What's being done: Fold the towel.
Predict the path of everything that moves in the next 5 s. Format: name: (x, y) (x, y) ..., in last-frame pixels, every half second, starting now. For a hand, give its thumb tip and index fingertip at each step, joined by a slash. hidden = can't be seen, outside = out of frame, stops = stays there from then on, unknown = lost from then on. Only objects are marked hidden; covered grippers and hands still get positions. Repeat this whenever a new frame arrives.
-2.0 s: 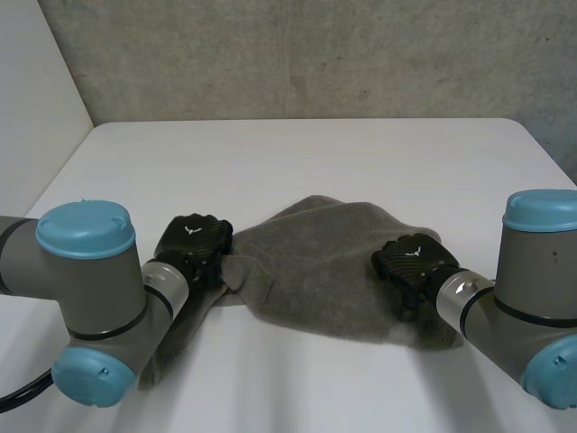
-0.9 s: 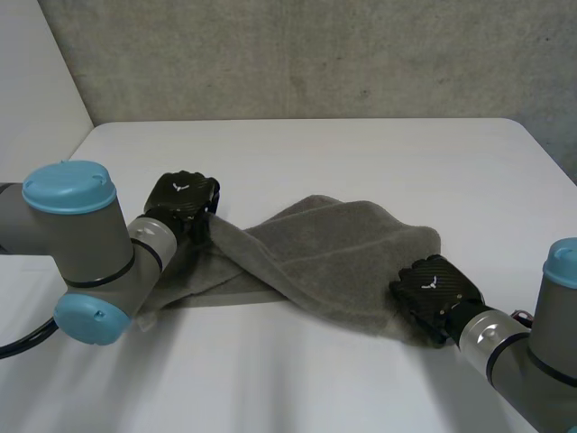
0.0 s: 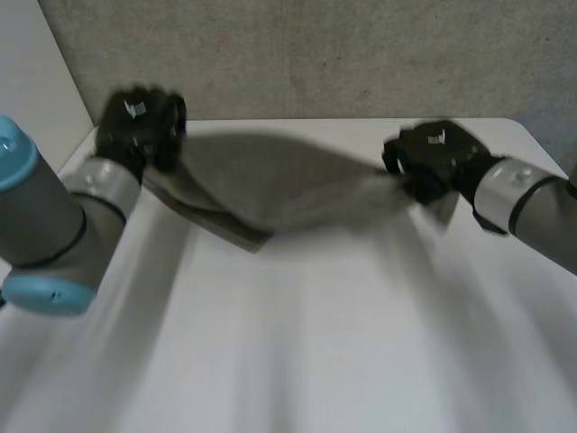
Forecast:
gray towel: (280, 187) (331, 252) (331, 243) (331, 235) (322, 224) (332, 198) (354, 220) (328, 222) (302, 224) (301, 222) (311, 214)
left hand: (168, 168)/(180, 140) (215, 234)/(231, 206) (217, 226)/(230, 198) (219, 217)/(230, 189) (216, 212)/(228, 184) (202, 190)/(218, 155) (187, 274)/(219, 219) (183, 280)/(214, 229) (180, 286)/(209, 240) (162, 280)/(187, 238) (133, 256)/(153, 215)
right hand: (418, 197)/(392, 170) (436, 229)/(415, 216) (410, 265)/(387, 232) (383, 301)/(360, 249) (395, 257)/(377, 228) (449, 157)/(429, 126) (466, 178)/(448, 155) (464, 220)/(441, 193) (461, 261)/(434, 230) (476, 271)/(450, 240) (495, 254)/(472, 225)

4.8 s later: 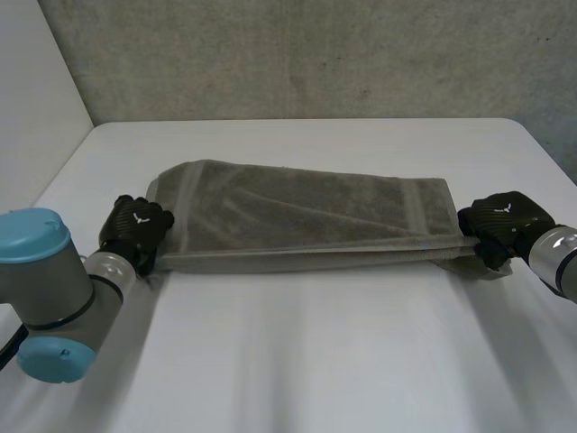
gray towel: (310, 219) (312, 207) (318, 196) (313, 135) (311, 174) (312, 214) (319, 243) stops
left hand: (145, 272)/(167, 231) (114, 231)/(133, 192) (93, 171)/(112, 135) (124, 78)/(134, 41) (121, 170)/(136, 135) (109, 244)/(130, 210) (105, 237)/(126, 204) (146, 220)/(161, 189) (150, 216)/(166, 153) (158, 246)/(178, 167) (160, 254)/(181, 174)
right hand: (491, 263)/(468, 235) (500, 241)/(477, 210) (527, 164)/(499, 133) (496, 88)/(475, 51) (498, 173)/(474, 140) (506, 237)/(479, 207) (509, 231)/(482, 205) (477, 233)/(452, 201) (482, 210)/(460, 152) (481, 266)/(453, 213) (492, 277)/(470, 246)

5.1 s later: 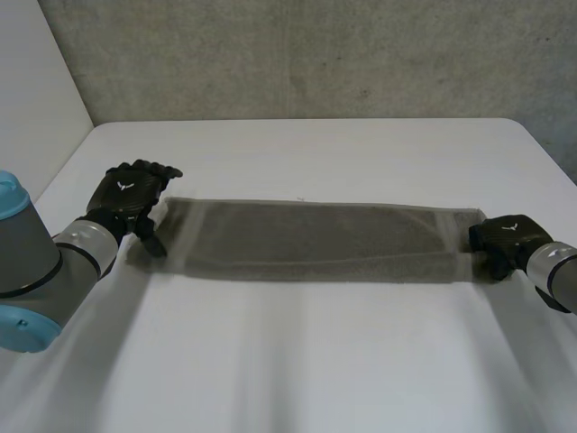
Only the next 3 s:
gray towel: (316, 243) (327, 246) (338, 250) (332, 250) (326, 250) (310, 258) (310, 258)
left hand: (160, 254)/(181, 174) (166, 235)/(185, 150) (171, 216)/(188, 125) (191, 218)/(212, 127) (211, 221)/(235, 128) (198, 214)/(221, 118) (252, 252)/(272, 164)
right hand: (496, 276)/(475, 249) (387, 265)/(365, 238) (278, 253)/(254, 226) (306, 247)/(281, 217) (334, 240)/(308, 208) (261, 306)/(236, 279) (333, 280)/(304, 221)

